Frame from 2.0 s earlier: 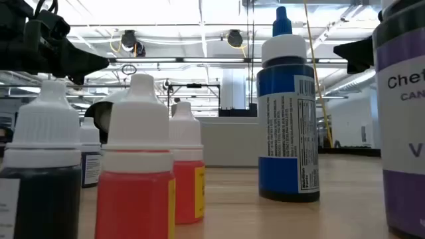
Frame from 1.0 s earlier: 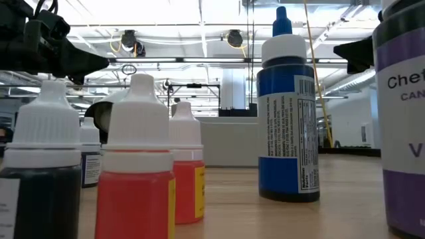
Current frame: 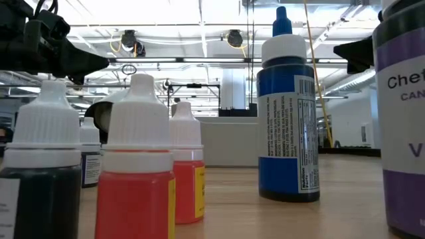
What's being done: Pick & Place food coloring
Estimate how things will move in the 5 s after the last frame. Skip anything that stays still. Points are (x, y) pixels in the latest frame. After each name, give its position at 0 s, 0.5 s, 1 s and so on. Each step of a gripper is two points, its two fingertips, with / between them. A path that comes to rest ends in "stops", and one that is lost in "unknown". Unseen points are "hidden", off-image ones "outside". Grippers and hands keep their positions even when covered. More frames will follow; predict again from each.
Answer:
robot's left gripper: (111, 63)/(109, 62) (111, 63)/(109, 62) (111, 64)/(109, 62) (111, 63)/(110, 62) (111, 64)/(110, 62) (111, 63)/(110, 62) (111, 64)/(110, 62) (111, 57)/(110, 55) stops
robot's right gripper: (336, 72)/(336, 72) (336, 72)/(336, 72) (336, 72)/(336, 72) (336, 72)/(336, 72) (336, 72)/(336, 72) (336, 72)/(336, 72) (336, 72)/(336, 72) (335, 72)/(335, 72) (335, 64)/(335, 64) (336, 54)/(336, 54) (331, 58)/(331, 58)

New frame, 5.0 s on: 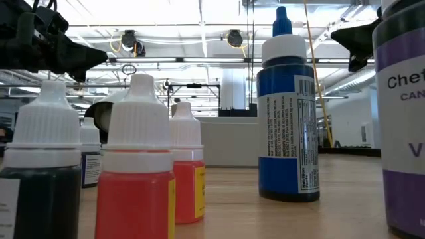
robot's left gripper: (109, 57)/(108, 55) (108, 53)/(106, 51) (107, 43)/(105, 41) (107, 42)/(105, 40) (107, 45)/(106, 43) (109, 55)/(108, 54) (109, 56)/(108, 54) (109, 56)/(108, 54) (110, 56)/(108, 54) (110, 57)/(109, 55) (110, 60)/(109, 59)
robot's right gripper: (331, 58)/(331, 58) (327, 72)/(327, 72) (324, 71)/(324, 71) (327, 49)/(327, 49) (324, 28)/(324, 28) outside outside outside outside outside outside

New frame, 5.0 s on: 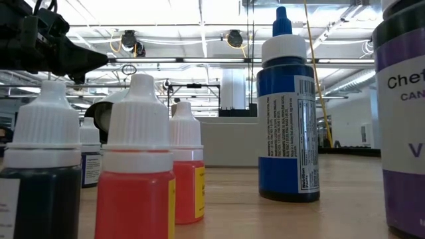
black food coloring bottle: hidden hidden hidden hidden hidden hidden hidden (235, 0) (209, 1) (189, 50) (194, 75)
robot's right gripper: outside outside outside outside outside outside outside outside outside (182, 43)/(185, 48) (190, 70)/(193, 73)

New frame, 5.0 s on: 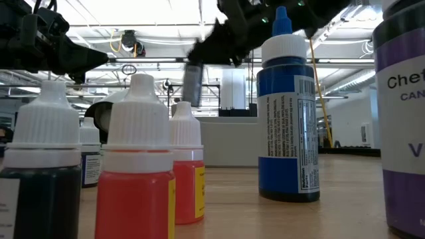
black food coloring bottle: (194, 75) (198, 90) (198, 106) (196, 114) (200, 118) (200, 120) (197, 122) stops
robot's right gripper: (190, 70)/(193, 73) (194, 80)/(197, 82) (190, 105)/(194, 106) (189, 113)/(193, 114) (194, 116)/(199, 118) (189, 110)/(193, 111) (193, 116)/(197, 117) (189, 129)/(193, 129) (187, 128)/(193, 129) (184, 124)/(192, 125) (185, 102)/(193, 105)

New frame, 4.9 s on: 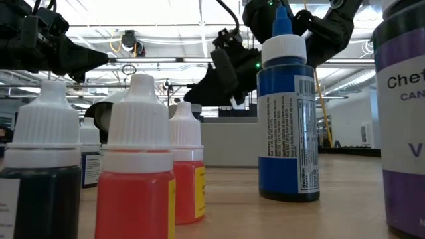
robot's left gripper: (110, 59)/(109, 58) (110, 59)/(109, 58) (110, 60)/(109, 58) (110, 61)/(109, 59) (110, 60)/(109, 58) (111, 63)/(110, 61) (111, 65)/(110, 64) (111, 69)/(109, 68) (109, 72)/(108, 70) (105, 40)/(102, 36) (108, 11)/(104, 7)
robot's right gripper: (185, 109)/(193, 112) (202, 42)/(206, 51) (225, 16)/(225, 24) outside (300, 33)/(300, 33) (317, 38)/(317, 38) (322, 34)/(322, 34) (332, 47)/(332, 47) (332, 52)/(332, 52) stops

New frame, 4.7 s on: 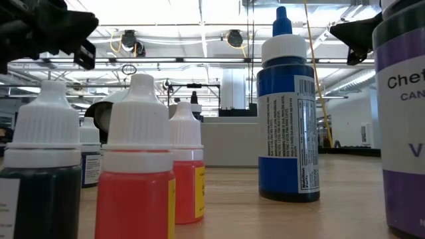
robot's left gripper: (100, 19)/(96, 15) (122, 14)/(119, 10) outside outside outside outside outside outside outside (313, 40)/(300, 15) (307, 58)/(292, 40)
robot's right gripper: (332, 52)/(332, 52) (332, 52)/(332, 52) (332, 52)/(332, 52) (337, 48)/(337, 48) (337, 48)/(337, 48) (337, 43)/(337, 43) stops

